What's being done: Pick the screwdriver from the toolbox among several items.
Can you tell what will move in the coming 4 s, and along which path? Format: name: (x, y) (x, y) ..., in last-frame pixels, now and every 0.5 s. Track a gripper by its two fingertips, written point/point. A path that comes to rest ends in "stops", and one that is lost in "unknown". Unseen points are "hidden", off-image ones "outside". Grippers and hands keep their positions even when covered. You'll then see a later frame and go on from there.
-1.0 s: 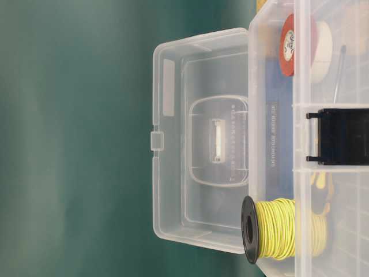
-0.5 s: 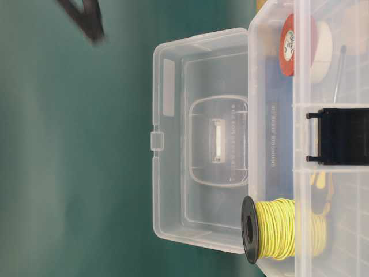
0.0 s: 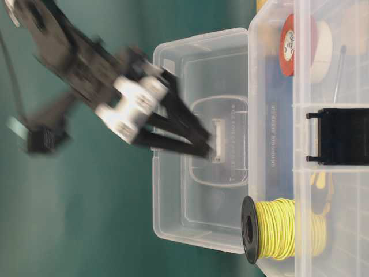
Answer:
yellow and black screwdriver: (329, 147) (321, 144) (301, 138) (226, 120) hidden hidden hidden hidden hidden
black robot gripper: (209, 157)/(212, 150) (289, 183)/(291, 177) (303, 175)/(301, 167) (228, 158)/(231, 151) outside outside outside (252, 131)/(259, 121) outside

